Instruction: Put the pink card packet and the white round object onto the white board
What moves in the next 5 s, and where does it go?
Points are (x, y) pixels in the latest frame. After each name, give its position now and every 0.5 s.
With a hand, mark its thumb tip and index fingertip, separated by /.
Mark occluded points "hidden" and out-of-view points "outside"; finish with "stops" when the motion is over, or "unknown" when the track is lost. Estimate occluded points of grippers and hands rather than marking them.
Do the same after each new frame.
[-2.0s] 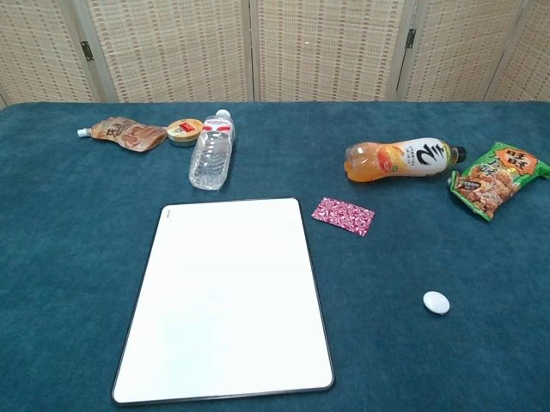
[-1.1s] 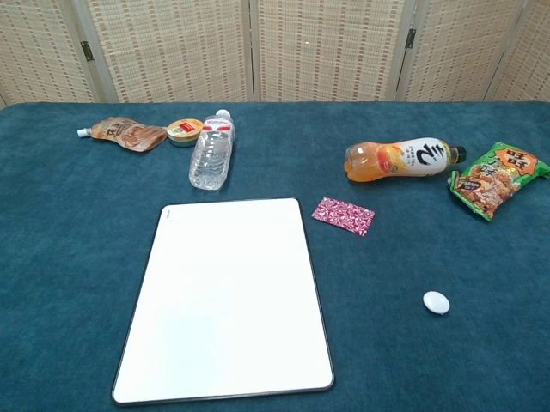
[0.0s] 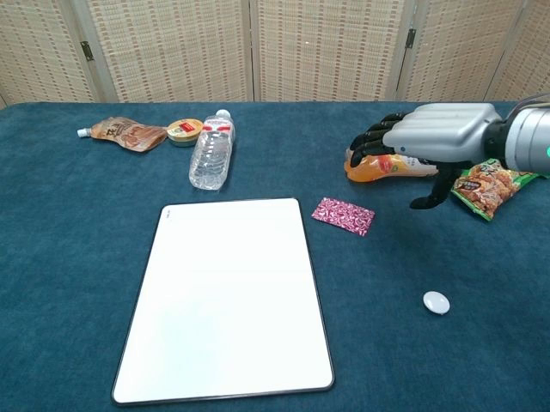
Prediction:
pink patterned card packet: (343, 216) (343, 216) (343, 216) (342, 216) (342, 216) (342, 216) (343, 216) (346, 214) (335, 205) (275, 231) (243, 254)
silver and black robot hand: (412, 205)/(353, 165) (379, 218)/(327, 189) (370, 227)/(321, 203) (370, 228)/(318, 202) (374, 228)/(315, 199) (374, 228)/(315, 204) (373, 227)/(317, 207) (372, 227)/(320, 206) (352, 221)/(312, 204) (300, 244)/(250, 226) (285, 251)/(206, 215)

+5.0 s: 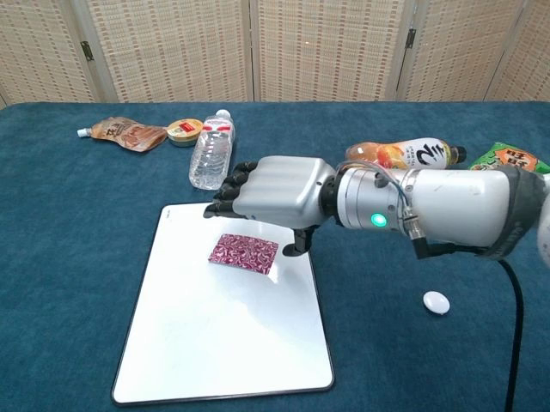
white round object: (436, 302) (436, 302) (436, 302) (436, 302) (436, 302) (436, 302) (431, 300) (360, 266) (277, 247) (248, 244) (239, 245)
silver and black robot hand: (285, 251)/(206, 215) (370, 244)/(303, 204) (445, 299)/(391, 265) (460, 319)/(414, 289) (456, 318)/(416, 293) (448, 314)/(422, 296) (441, 311)/(417, 293) (371, 277)/(348, 259) (287, 256)/(265, 241) (266, 241)/(236, 220) (344, 196)/(297, 159)

